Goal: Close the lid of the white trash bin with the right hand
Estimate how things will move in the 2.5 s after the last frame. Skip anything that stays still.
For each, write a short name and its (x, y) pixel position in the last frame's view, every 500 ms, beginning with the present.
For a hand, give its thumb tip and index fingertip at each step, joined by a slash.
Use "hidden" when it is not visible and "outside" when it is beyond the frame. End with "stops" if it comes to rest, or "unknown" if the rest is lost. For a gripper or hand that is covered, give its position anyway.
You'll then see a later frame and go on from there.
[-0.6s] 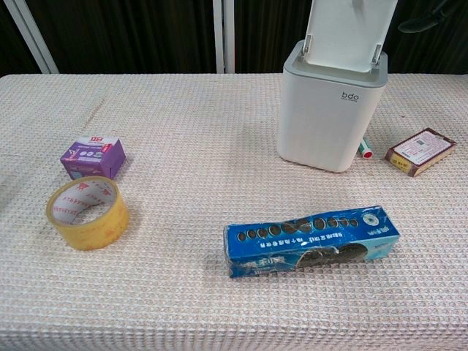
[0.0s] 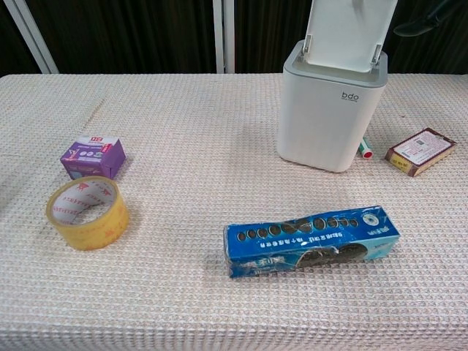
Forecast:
white trash bin lid: (349, 28) (349, 28) (345, 44) (340, 59) (339, 63) (337, 62)
right robot hand: (395, 31)/(364, 0) (382, 26)/(357, 0) (382, 64)/(351, 31) (383, 97)/(348, 62) outside outside

